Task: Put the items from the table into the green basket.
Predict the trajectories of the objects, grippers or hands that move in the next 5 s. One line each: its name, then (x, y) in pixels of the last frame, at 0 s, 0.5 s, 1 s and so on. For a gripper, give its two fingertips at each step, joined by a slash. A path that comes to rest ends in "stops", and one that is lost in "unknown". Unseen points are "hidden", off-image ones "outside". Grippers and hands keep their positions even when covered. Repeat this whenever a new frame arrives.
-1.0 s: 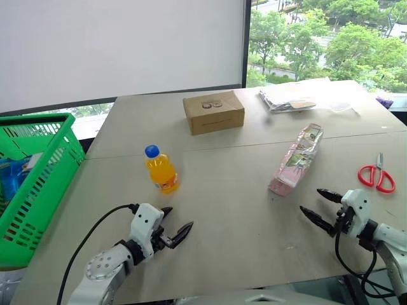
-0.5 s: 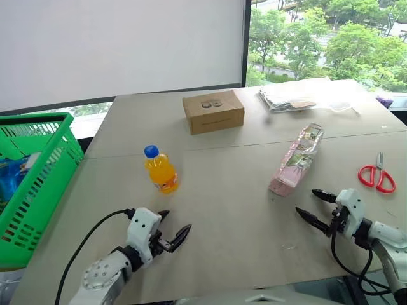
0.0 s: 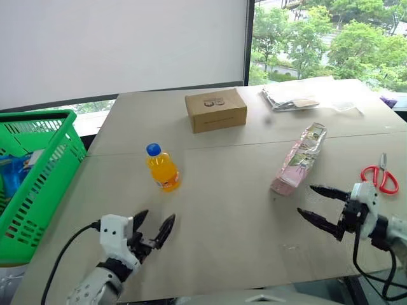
orange drink bottle with blue cap: (163, 168) (167, 163) (181, 148) (177, 151) (179, 149) (172, 142) (144, 121) hidden hidden hidden hidden
pink snack bag: (299, 159) (305, 161) (305, 161) (301, 159) (300, 159) (296, 158) (291, 157) (298, 161) (307, 168) (303, 166) (301, 165)
left gripper: (148, 210)/(175, 214) (137, 176)/(168, 177) (151, 170)/(179, 173) (163, 153)/(189, 156) (168, 148)/(191, 150) (163, 144)/(182, 145) (135, 125)/(153, 127) outside outside outside (14, 97)/(48, 97)
right gripper: (310, 186)/(297, 208) (256, 163)/(245, 193) (248, 166)/(235, 194) (247, 166)/(234, 194) (253, 161)/(236, 183) (249, 152)/(231, 174) (231, 134)/(214, 159) (199, 124)/(190, 156) (196, 123)/(188, 153) (199, 124)/(189, 152) (202, 123)/(193, 151)

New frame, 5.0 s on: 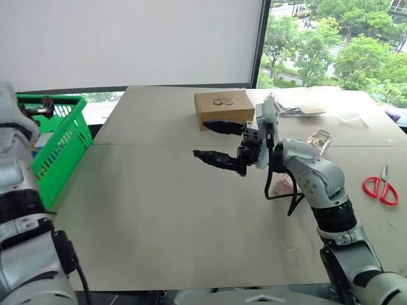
pink snack bag: (301, 165) (297, 161) (285, 157) (285, 157) (289, 159) (290, 159) (278, 145) (184, 115) (69, 96) (0, 91) (3, 117)
left gripper: (14, 97)/(48, 97) (142, 101)/(167, 104) (231, 139)/(253, 150) (252, 156)/(273, 166) (267, 164)/(286, 172) (275, 168)/(283, 174) (262, 158)/(268, 163) outside outside outside outside
right gripper: (202, 123)/(193, 151) (268, 129)/(253, 147) (312, 150)/(292, 163) (321, 166)/(299, 178) (321, 169)/(299, 181) (330, 174)/(307, 185) (330, 171)/(307, 183) (298, 152)/(278, 168) (254, 128)/(238, 150) (225, 110)/(212, 138) (227, 110)/(214, 137)

